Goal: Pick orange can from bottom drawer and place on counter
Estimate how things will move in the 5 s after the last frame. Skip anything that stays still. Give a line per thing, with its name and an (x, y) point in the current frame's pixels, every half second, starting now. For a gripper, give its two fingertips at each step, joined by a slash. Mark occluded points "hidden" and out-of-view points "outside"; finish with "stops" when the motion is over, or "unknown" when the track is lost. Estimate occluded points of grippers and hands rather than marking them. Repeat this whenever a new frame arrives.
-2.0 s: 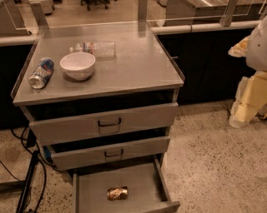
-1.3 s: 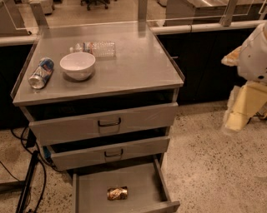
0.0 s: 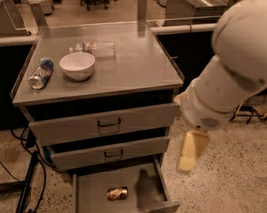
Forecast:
robot gripper with yellow fingers: (183, 172)/(175, 101) (149, 196)/(149, 128) (139, 201)/(141, 136) (130, 209)/(132, 150) (125, 208)/(126, 157) (124, 206)/(126, 156) (122, 200)/(125, 155) (123, 196)/(126, 154) (122, 197)/(125, 157) (120, 201)/(123, 163) (120, 203)/(122, 166)

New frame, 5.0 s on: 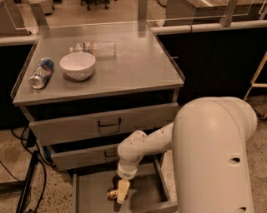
robot gripper with yellow fingers: (120, 203)/(122, 166) (123, 207)/(125, 172) (126, 211)/(127, 179) (125, 211)/(127, 178) (123, 207)/(124, 176) (124, 205)/(125, 175) (124, 207)/(125, 178) (123, 209)/(124, 181) (123, 210)/(124, 182) (121, 209)/(122, 182) (119, 210)/(120, 183)

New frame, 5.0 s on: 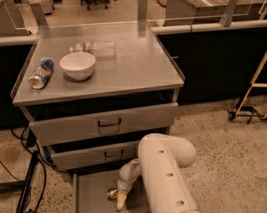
orange can: (118, 193) (118, 193) (118, 193) (118, 193) (122, 188) (126, 184) (126, 184) (132, 182) (136, 178) (140, 175) (146, 167)
robot gripper with yellow fingers: (119, 210)/(120, 183) (118, 205)/(119, 185) (118, 200)/(119, 188) (118, 200)/(119, 188) (122, 195)/(123, 183) (126, 191)/(127, 179) (126, 191)/(127, 179) (131, 189)/(133, 177) (135, 186)/(138, 173) (139, 182)/(142, 169) (145, 174)/(149, 161)

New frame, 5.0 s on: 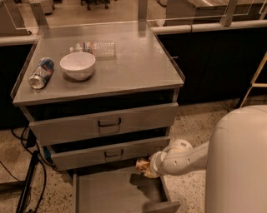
orange can: (146, 167) (147, 165) (149, 159) (154, 152) (159, 146) (162, 141) (161, 139) (153, 130) (144, 127) (149, 120) (154, 113)
robot gripper with yellow fingers: (145, 174)/(149, 161) (146, 172)/(150, 159) (149, 166)/(153, 152) (153, 161)/(159, 145) (158, 155)/(165, 138) (160, 151)/(168, 133) (159, 149)/(168, 131) (150, 140)/(159, 122) (141, 137)/(150, 119) (145, 130)/(156, 112) (149, 123)/(161, 105)

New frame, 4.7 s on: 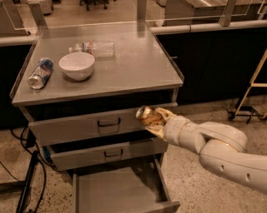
orange can: (151, 118) (155, 111) (160, 104) (161, 92) (164, 81) (167, 69) (169, 58) (168, 58) (159, 59) (148, 59) (139, 57)
robot gripper with yellow fingers: (146, 128)/(158, 110) (150, 120)/(163, 103) (154, 113)/(169, 97) (154, 101)/(170, 86) (156, 90)/(172, 75) (158, 79)/(175, 64) (161, 69)/(179, 54) (159, 69)/(178, 55) (150, 69)/(169, 56) (139, 68)/(157, 57) (131, 65)/(149, 55)

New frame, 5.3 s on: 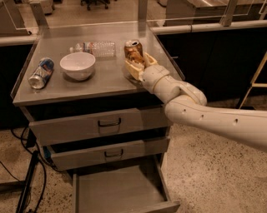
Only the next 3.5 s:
orange can: (134, 55) (132, 52) (135, 57) (138, 62) stops
robot gripper with yellow fingers: (126, 62)/(144, 54) (123, 58)/(142, 52) (126, 62)/(145, 58) (129, 66)/(148, 62) (129, 65)/(148, 62) (129, 65)/(148, 62) (123, 70)/(154, 63) (118, 74)/(161, 64)

